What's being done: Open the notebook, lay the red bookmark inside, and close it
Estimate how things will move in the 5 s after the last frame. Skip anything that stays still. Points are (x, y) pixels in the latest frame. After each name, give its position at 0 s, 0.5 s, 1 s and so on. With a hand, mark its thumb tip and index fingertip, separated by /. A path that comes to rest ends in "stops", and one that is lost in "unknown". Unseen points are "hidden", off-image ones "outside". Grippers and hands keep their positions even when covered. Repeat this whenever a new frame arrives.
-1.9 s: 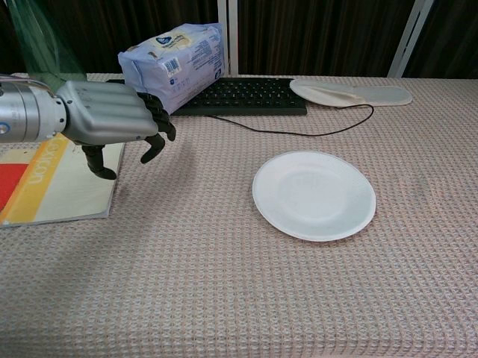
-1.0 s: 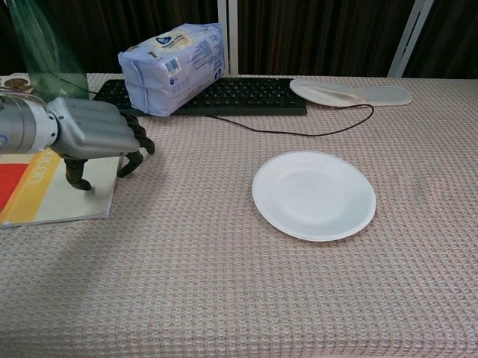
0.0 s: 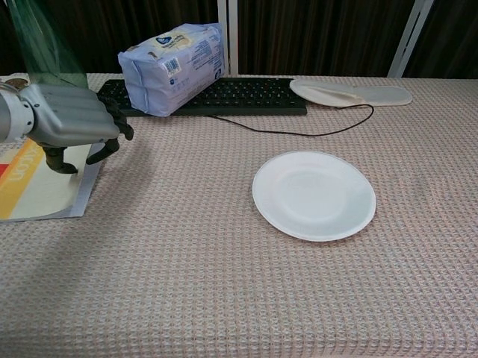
yellow and cream notebook: (44, 175) (46, 172) (79, 171) (148, 173) (181, 175) (161, 164) (132, 159) (131, 157) (131, 162) (132, 166) (132, 166)
five-fingered robot hand: (76, 171)/(88, 162) (81, 162)/(87, 158) (105, 148)/(110, 144) (164, 140)/(169, 137) (164, 122)/(170, 119) (89, 133)/(99, 129) (34, 147)/(48, 142) (37, 138)/(71, 124) (28, 131)/(68, 111) (77, 138)/(112, 123) (95, 148)/(119, 142)

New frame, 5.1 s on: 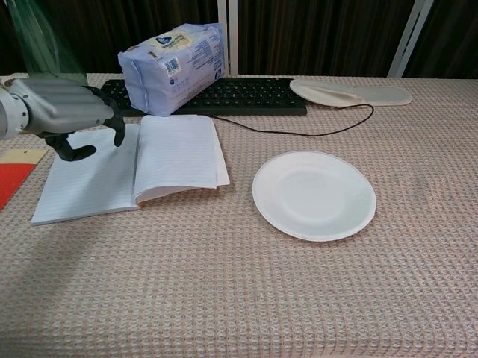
five-fingered robot hand: (95, 149)/(117, 145) (127, 169)/(150, 165) (109, 168)/(135, 162) (23, 168)/(55, 155) (0, 181)/(28, 168) (0, 186)/(33, 175) (0, 184)/(16, 175) outside outside outside outside

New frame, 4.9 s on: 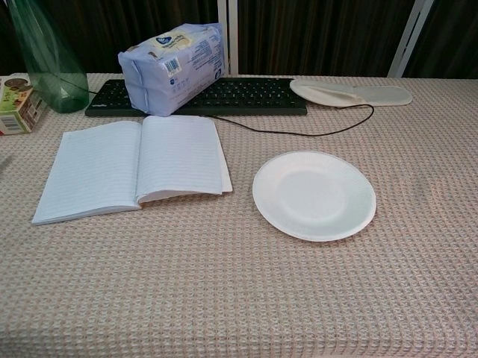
red bookmark with tan ends: hidden hidden hidden hidden (0, 185) (2, 180) (25, 161) (95, 131) (145, 112) (159, 113) (163, 133)
five-fingered robot hand: outside outside outside (0, 153)/(0, 151) (0, 157)/(0, 157) (0, 155)/(0, 154) (16, 138)/(27, 135) (96, 110)/(107, 101) (137, 96)/(147, 91) (153, 99)/(161, 91) (148, 115)/(155, 109)

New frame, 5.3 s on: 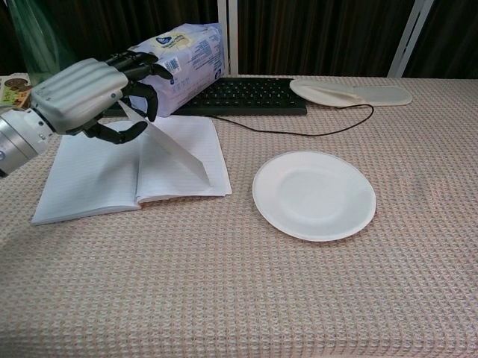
red bookmark with tan ends: (166, 145) (166, 159) (166, 159) (166, 159) (166, 160) (158, 161) (129, 163) (105, 167) stops
five-fingered robot hand: (145, 124)/(152, 119) (107, 128)/(119, 120) (114, 118)/(138, 112) (167, 115)/(188, 128) (179, 135)/(191, 151) (170, 141)/(179, 158) (142, 143)/(151, 161) (118, 139)/(130, 159) (119, 141)/(137, 144) (136, 210)/(169, 141) (121, 223)/(163, 153)

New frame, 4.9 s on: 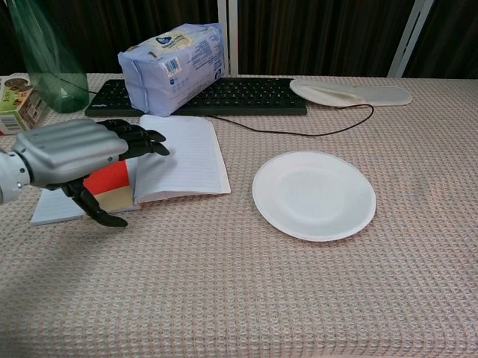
red bookmark with tan ends: (105, 171) (102, 167) (96, 163) (89, 159) (89, 159) (89, 159) (95, 161) stops
five-fingered robot hand: (126, 225)/(168, 154) (99, 219)/(142, 151) (77, 212)/(122, 147) (46, 204)/(97, 144) (49, 135)/(77, 128) (53, 133)/(77, 136) (65, 140)/(87, 144) (70, 137)/(93, 142) (50, 151)/(76, 156) (60, 163)/(86, 167) (59, 162)/(87, 167)

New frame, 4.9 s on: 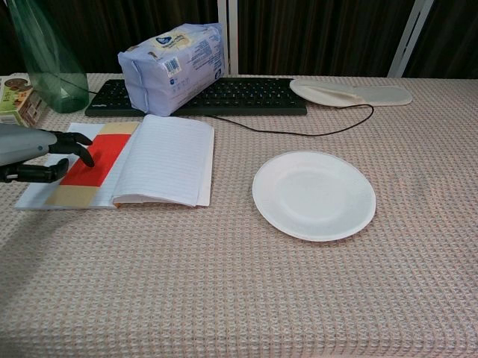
yellow and cream notebook: (125, 163) (125, 163) (135, 163) (136, 163) (136, 163) (136, 163) (136, 162) (135, 160) (132, 157) (125, 157) (129, 165)
red bookmark with tan ends: (96, 162) (96, 162) (110, 162) (112, 162) (112, 162) (112, 162) (112, 162) (112, 162) (109, 160) (102, 159) (104, 165)
five-fingered robot hand: (65, 160)/(92, 166) (37, 170)/(66, 175) (53, 172)/(80, 177) (69, 171)/(96, 167) (150, 182)/(167, 138) (171, 202)/(204, 140) (170, 202)/(206, 145) (178, 189)/(206, 149) (175, 177)/(193, 155) (159, 174)/(175, 156) (154, 189)/(173, 170)

